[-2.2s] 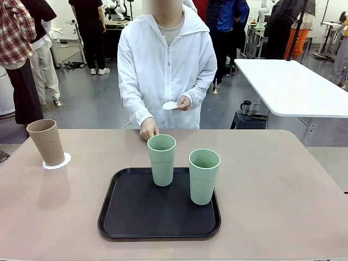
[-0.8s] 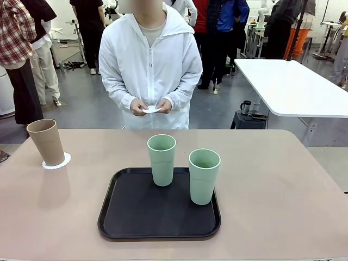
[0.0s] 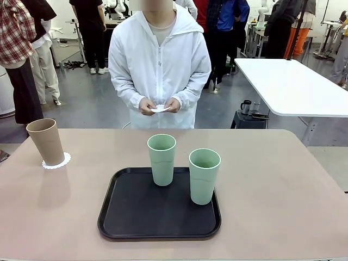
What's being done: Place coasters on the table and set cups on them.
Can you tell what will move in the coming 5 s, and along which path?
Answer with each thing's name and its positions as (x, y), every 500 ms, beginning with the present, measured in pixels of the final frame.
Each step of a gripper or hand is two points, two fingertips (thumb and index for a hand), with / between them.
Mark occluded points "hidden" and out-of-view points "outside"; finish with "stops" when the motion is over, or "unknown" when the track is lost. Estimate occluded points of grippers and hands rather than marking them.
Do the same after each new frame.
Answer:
white paper coaster: (160, 109) (166, 108) stops
hand on the right: (165, 107)/(163, 111) (170, 107)/(168, 111) stops
robot's right gripper: outside outside outside (315, 118)/(305, 129) (302, 132)/(294, 147) (290, 122)/(287, 139) (250, 109)/(256, 128) (257, 122)/(273, 145) (255, 124)/(273, 147) (248, 132)/(261, 152) (240, 161)/(253, 181)

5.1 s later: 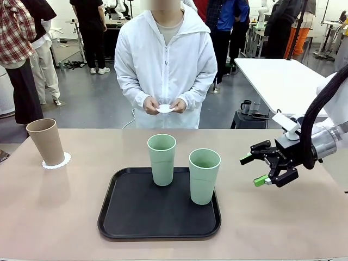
robot's right gripper: (240, 164)/(253, 183) (241, 168)/(253, 188) (236, 167)/(248, 187) (219, 161)/(230, 180) (213, 163)/(223, 181) (206, 167)/(217, 187) (204, 169)/(216, 189) (203, 169)/(215, 189) (199, 169)/(209, 189) (194, 171)/(204, 191) (192, 178)/(196, 186)

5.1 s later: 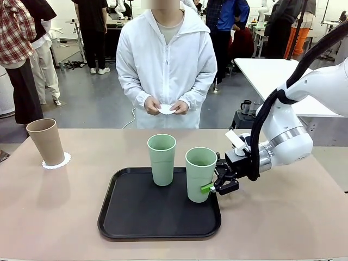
green plastic cup: (200, 174) (202, 151) (202, 132) (202, 127) (196, 100) (191, 88) (189, 88) (180, 97) (173, 104) (170, 107) (168, 111)
hand on the left: (160, 108)/(162, 111) (161, 108)/(162, 112) (162, 109)/(162, 112) (162, 108)/(163, 111) (162, 108)/(163, 111) (161, 108)/(162, 112) (160, 109)/(161, 113) (154, 120)/(151, 123) (149, 128)/(144, 132) outside outside
robot's right gripper: (192, 173)/(199, 190) (195, 155)/(199, 170) (196, 130)/(199, 145) (197, 128)/(200, 142) (192, 101)/(192, 112) (189, 90)/(186, 98) (187, 90)/(184, 99) (172, 102)/(172, 111) (169, 106)/(167, 115) (168, 108)/(166, 116) (166, 114)/(164, 123)

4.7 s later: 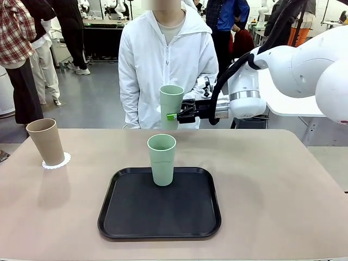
green plastic cup: (171, 107) (167, 113) (165, 116) (164, 119) (164, 122) (164, 124) stops
robot's right gripper: (168, 108)/(166, 117) (164, 116)/(162, 124) (162, 116)/(160, 125) (161, 118)/(158, 126) (161, 123)/(159, 132) (162, 125)/(159, 134) (162, 125)/(159, 134) (162, 126)/(159, 135) (162, 126)/(160, 136) (164, 130)/(161, 140) (166, 129)/(164, 139)

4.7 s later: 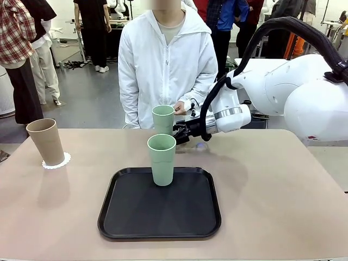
robot's right gripper: (165, 131)/(163, 141) (168, 126)/(166, 136) (183, 120)/(179, 130) (202, 109)/(197, 120) (224, 109)/(215, 122) (232, 115)/(227, 129) (232, 115)/(227, 128) (232, 115)/(227, 128) (269, 116)/(259, 122) (318, 130)/(311, 121) (332, 128)/(340, 114)

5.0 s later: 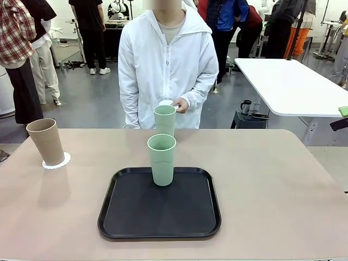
white paper coaster: (169, 104) (169, 104) (179, 106) (216, 122) (262, 152) (273, 162) stops
hand on the right: (172, 105)/(174, 110) (172, 105)/(174, 110) (182, 107)/(183, 111) (219, 121)/(220, 123) (263, 147)/(267, 145) (271, 154)/(277, 153) outside outside outside outside outside
robot's right gripper: (332, 128)/(340, 114) (342, 139)/outside (341, 140)/outside (342, 140)/outside (341, 140)/outside (341, 140)/outside (341, 140)/outside (341, 140)/outside (335, 135)/(347, 123) (265, 109)/(267, 106) (210, 118)/(213, 129)

